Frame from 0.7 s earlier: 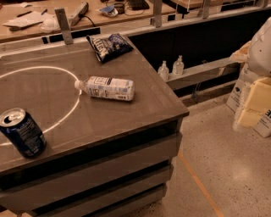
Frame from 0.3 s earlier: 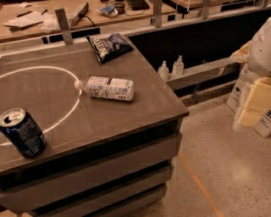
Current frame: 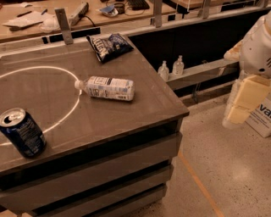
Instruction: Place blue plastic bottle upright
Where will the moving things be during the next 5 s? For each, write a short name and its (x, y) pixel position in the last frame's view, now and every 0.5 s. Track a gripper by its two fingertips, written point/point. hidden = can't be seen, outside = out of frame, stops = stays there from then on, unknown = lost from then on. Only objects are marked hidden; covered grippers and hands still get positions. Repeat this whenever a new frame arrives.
clear plastic water bottle: (107, 89) (107, 89) (107, 89) (107, 89) (107, 89) (107, 89) (107, 89) (106, 93) (111, 93) (115, 90) (107, 76)
robot gripper: (228, 126)/(225, 56) (198, 110)/(203, 47) (167, 96)/(176, 42) (140, 93)/(147, 43) (119, 96)/(125, 47) (101, 104)/(107, 55) (87, 111)/(93, 63) (87, 109)/(91, 80) (93, 105)/(96, 84) (97, 99)/(100, 79) (88, 82)/(90, 62)

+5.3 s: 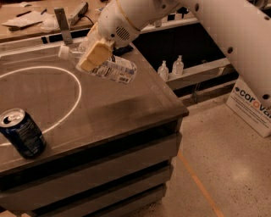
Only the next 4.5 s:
clear plastic water bottle: (100, 65) (95, 61) (100, 67) (104, 73) (106, 77) (106, 76) (108, 75) (114, 74) stops
robot gripper: (80, 69)/(81, 48) (78, 60)/(79, 40) (86, 65)/(86, 45) (91, 71)/(92, 52) (94, 73)/(95, 56) (95, 71)/(96, 55) (97, 70)/(98, 55) (117, 78)/(118, 56) (141, 90)/(138, 50) (155, 90)/(154, 50)

